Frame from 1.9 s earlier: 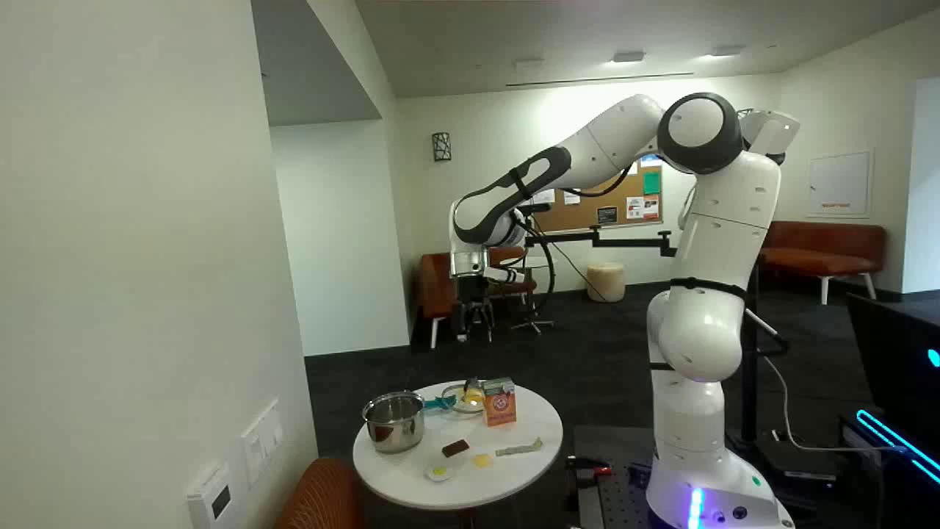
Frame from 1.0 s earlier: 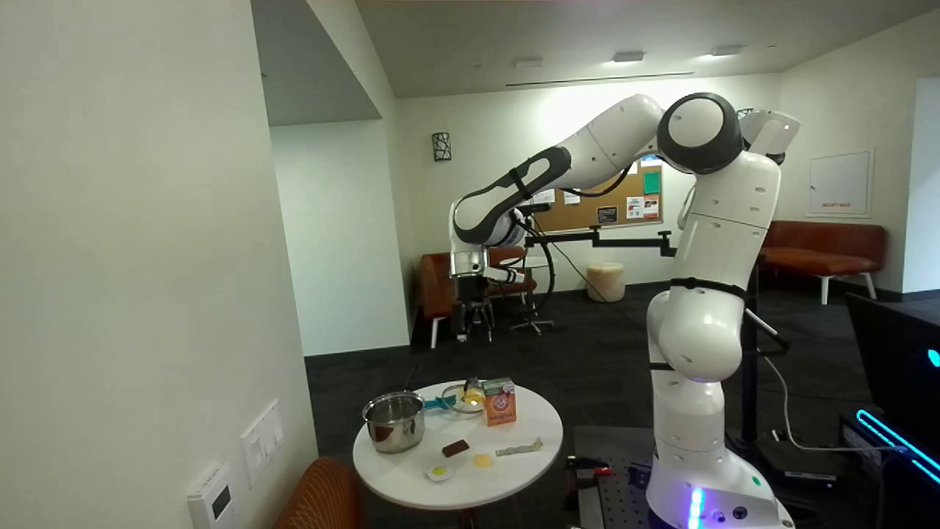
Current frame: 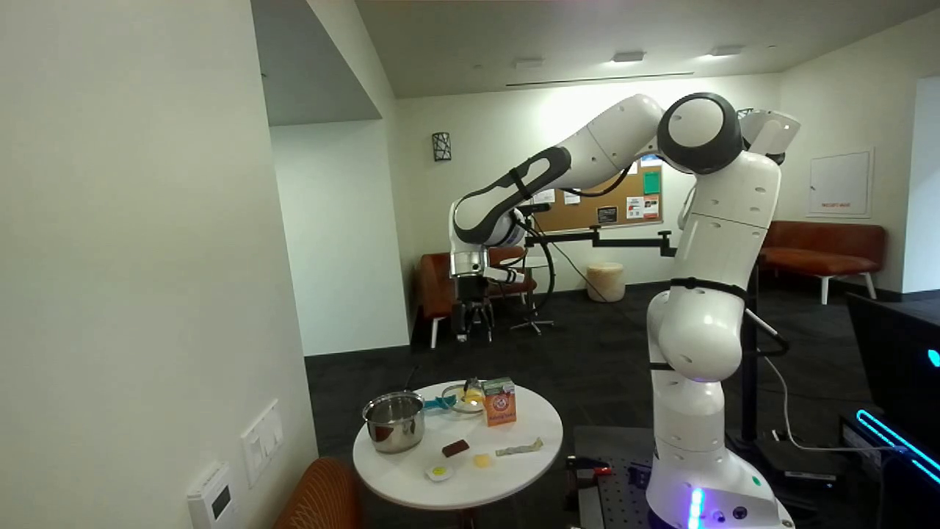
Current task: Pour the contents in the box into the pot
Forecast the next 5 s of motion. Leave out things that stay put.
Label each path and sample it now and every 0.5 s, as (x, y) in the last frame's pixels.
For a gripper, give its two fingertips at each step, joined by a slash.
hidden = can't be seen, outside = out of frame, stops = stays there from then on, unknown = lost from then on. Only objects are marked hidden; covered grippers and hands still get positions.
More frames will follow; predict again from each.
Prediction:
gripper: (483, 348)/(465, 352) (483, 348)/(465, 352) (486, 346)/(469, 350) (495, 336)/(487, 338) (502, 324)/(505, 326) (504, 320)/(514, 322) (501, 329)/(508, 334) (499, 342)/(505, 348) (491, 349)/(496, 357) (491, 362)/(494, 370) (492, 363)/(494, 371)

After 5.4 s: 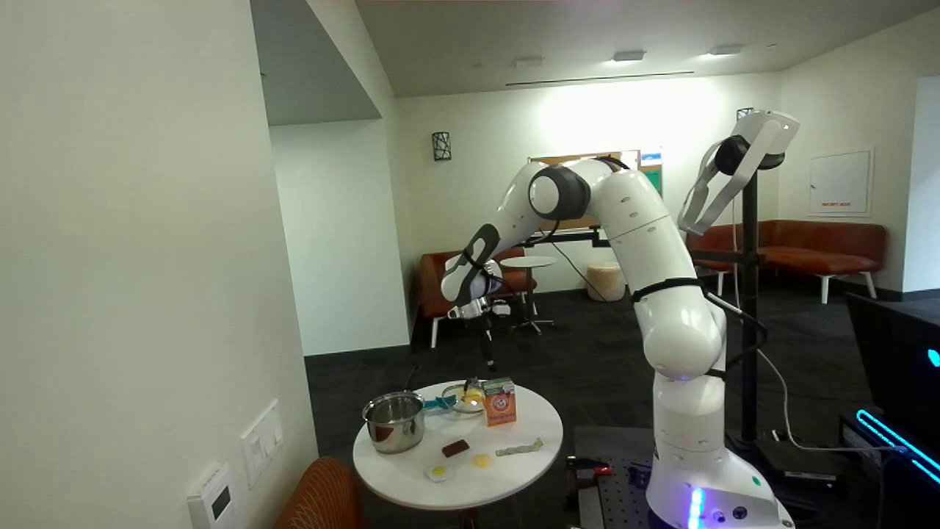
orange baking soda box: (499, 403) (499, 403) (499, 403) (499, 403) (499, 403) (498, 403) (498, 403) (496, 398) (488, 386) (477, 374) (462, 362)
gripper: (491, 363)/(493, 372) (494, 371)/(497, 381) (498, 379)/(501, 389) (499, 382)/(502, 392) (503, 384)/(506, 395) (503, 387)/(505, 395) (504, 388)/(506, 395) (504, 386)/(505, 393) (495, 374)/(496, 380) (484, 361)/(484, 366) (471, 350)/(471, 355)

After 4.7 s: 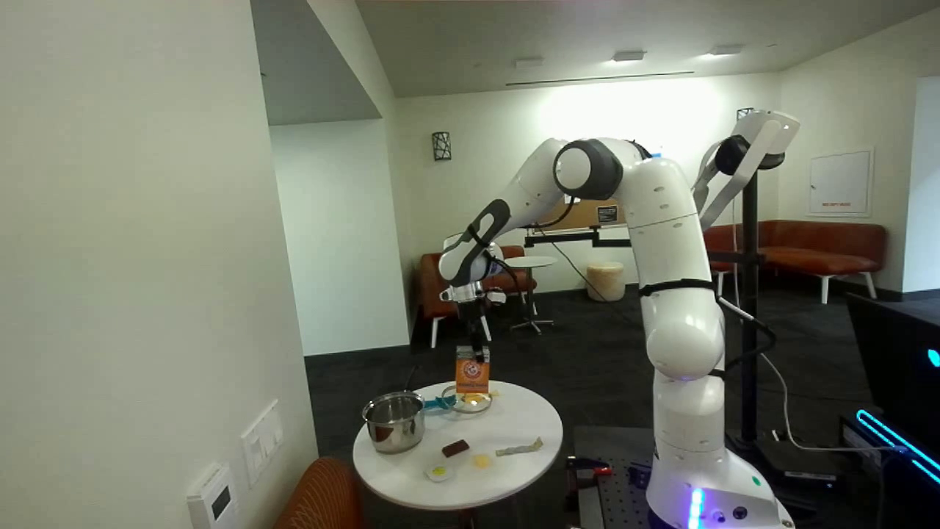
orange baking soda box: (473, 370) (457, 358) (442, 344) (448, 337) (454, 329) (457, 324) (449, 326) (442, 329) (435, 330) (427, 329) (428, 318)
gripper: (480, 357)/(481, 363) (465, 345)/(465, 350) (450, 331)/(449, 335) (448, 324)/(445, 328) (458, 314)/(456, 318) (458, 307)/(459, 311) (446, 307)/(450, 313) (440, 311)/(444, 317) (428, 316)/(433, 323) (418, 315)/(423, 322) (421, 304)/(428, 311)

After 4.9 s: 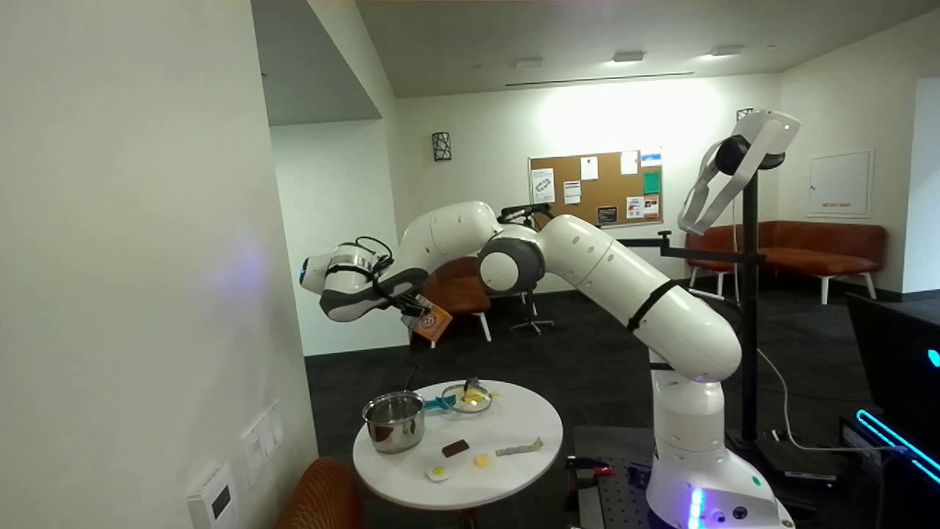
gripper: (421, 306)/(428, 312) (416, 300)/(424, 306) (407, 302)/(416, 307) (403, 305)/(413, 310) (404, 314)/(415, 319) (405, 316)/(416, 321) (409, 321)/(419, 325) (409, 316)/(418, 320) (408, 306)/(418, 312) (404, 305)/(414, 311) (394, 305)/(406, 311)

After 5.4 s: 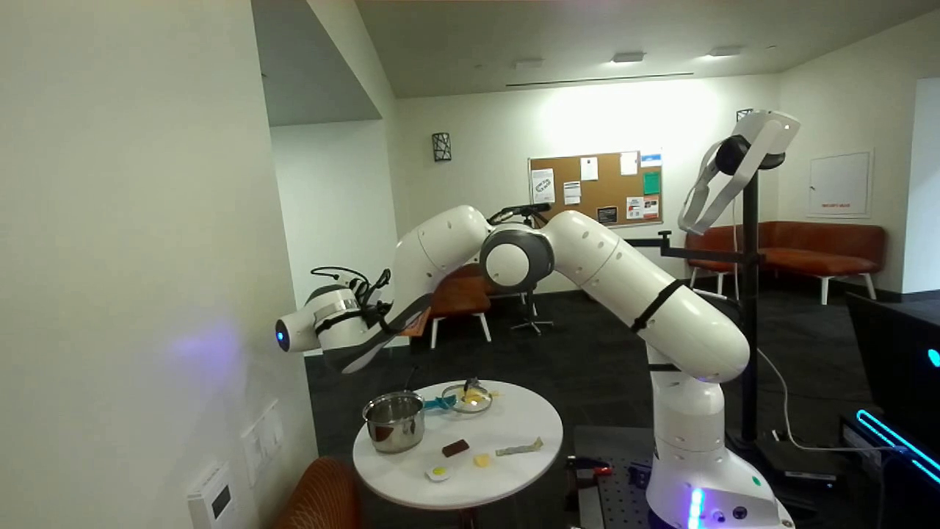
orange baking soda box: (410, 316) (413, 317) (415, 318) (416, 319) (426, 322) (441, 314) (459, 323) (477, 352) (494, 377) (501, 395) (508, 409)
gripper: (397, 308)/(409, 314) (402, 306)/(414, 312) (405, 308)/(417, 314) (406, 308)/(418, 314) (413, 315)/(424, 321) (438, 295)/(444, 301) (461, 302)/(463, 306) (482, 339)/(483, 344) (501, 363)/(501, 370) (507, 381)/(507, 390) (514, 394)/(513, 403)

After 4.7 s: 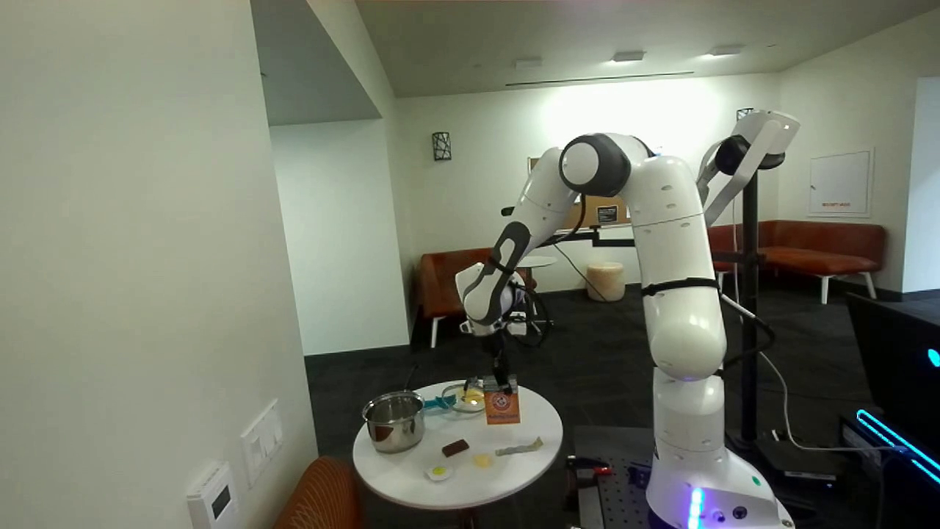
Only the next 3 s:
orange baking soda box: (502, 400) (511, 413) stops
gripper: (509, 386)/(508, 394) (518, 398)/(517, 407) (521, 402)/(520, 411) (521, 401)/(520, 411) (513, 381)/(510, 395) (515, 348)/(511, 358) (511, 332)/(506, 340)

